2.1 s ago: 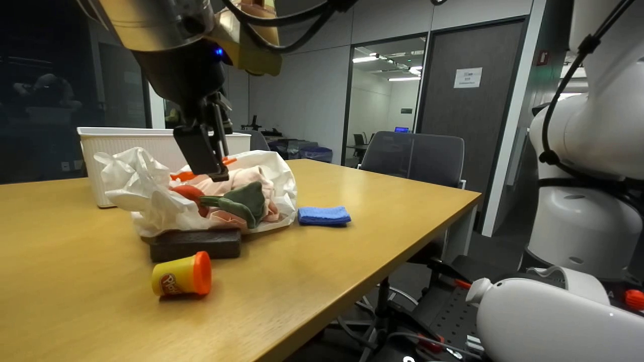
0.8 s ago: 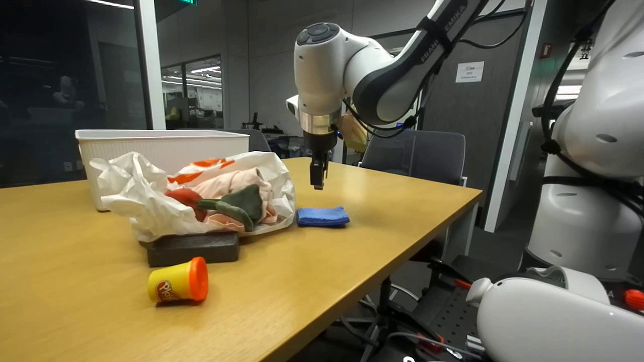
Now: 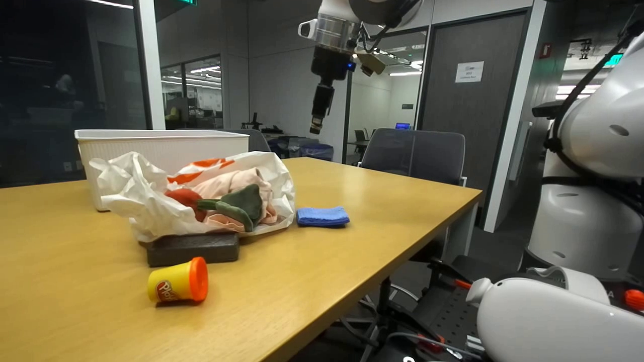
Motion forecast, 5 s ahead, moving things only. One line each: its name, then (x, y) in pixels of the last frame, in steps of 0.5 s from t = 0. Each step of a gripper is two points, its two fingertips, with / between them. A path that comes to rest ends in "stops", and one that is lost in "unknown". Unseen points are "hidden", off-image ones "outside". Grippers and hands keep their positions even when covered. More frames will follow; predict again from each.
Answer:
white and orange plastic bag: (196, 196) (196, 196) (196, 196) (196, 196) (198, 196) (198, 197) (197, 198) (195, 198) (194, 198) (201, 197) (209, 195)
gripper: (317, 121)/(315, 133) (306, 132)/(305, 145) (298, 152)/(297, 166) (273, 163)/(276, 180) (276, 161)/(284, 182) (273, 172)/(284, 193) (269, 178)/(283, 199) (264, 185)/(274, 200) (267, 191)/(269, 194) (266, 178)/(269, 182) (277, 162)/(279, 166)

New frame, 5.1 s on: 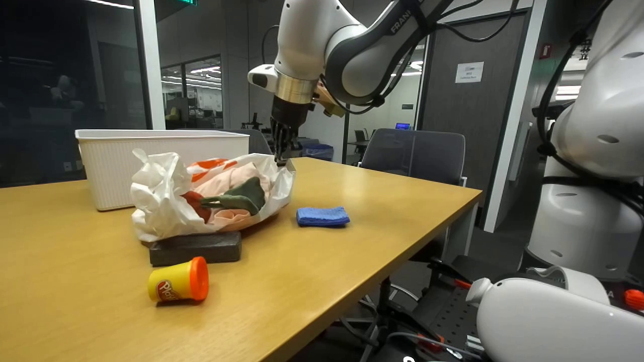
gripper: (278, 161)/(280, 165) (290, 152)/(292, 156) (313, 146)/(316, 150) (303, 145)/(314, 159) (287, 147)/(303, 165) (283, 152)/(297, 167) (283, 172)/(293, 188) (285, 180)/(294, 194) (286, 185)/(295, 196) (283, 196)/(293, 207) (284, 203)/(289, 208)

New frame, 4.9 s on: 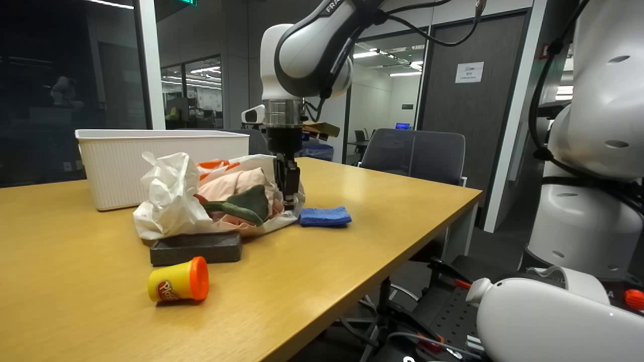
white and orange plastic bag: (218, 197) (227, 193) (249, 185) (258, 181) (266, 177) (271, 176) (276, 175) stops
pink cloth: (240, 196) (248, 192) (279, 174) (282, 170) (284, 166) (289, 166) (293, 166) stops
red plush vegetable with green leaves: (229, 205) (244, 198) (284, 187) (292, 185) (300, 183) (306, 182) (313, 181) stops
gripper: (284, 203)/(289, 209) (290, 191)/(292, 193) (321, 161)/(322, 163) (323, 147)/(323, 148) (323, 144)/(323, 145) (335, 145)/(339, 154) (339, 141)/(348, 154) (317, 137)/(327, 153) (302, 133)/(315, 148) (315, 135)/(328, 150) (335, 146)/(349, 158)

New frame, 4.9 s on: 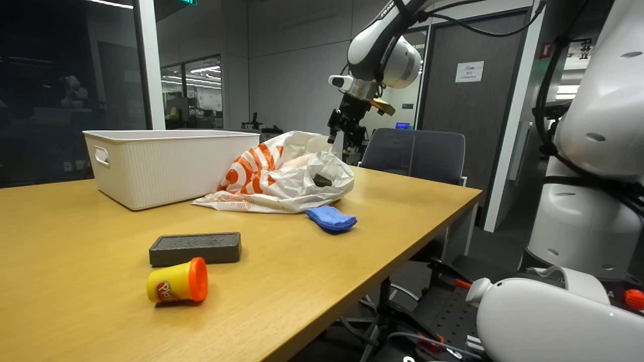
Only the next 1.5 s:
gripper: (331, 144)/(345, 157) (345, 148)/(361, 159) (364, 138)/(385, 146) (374, 130)/(395, 139)

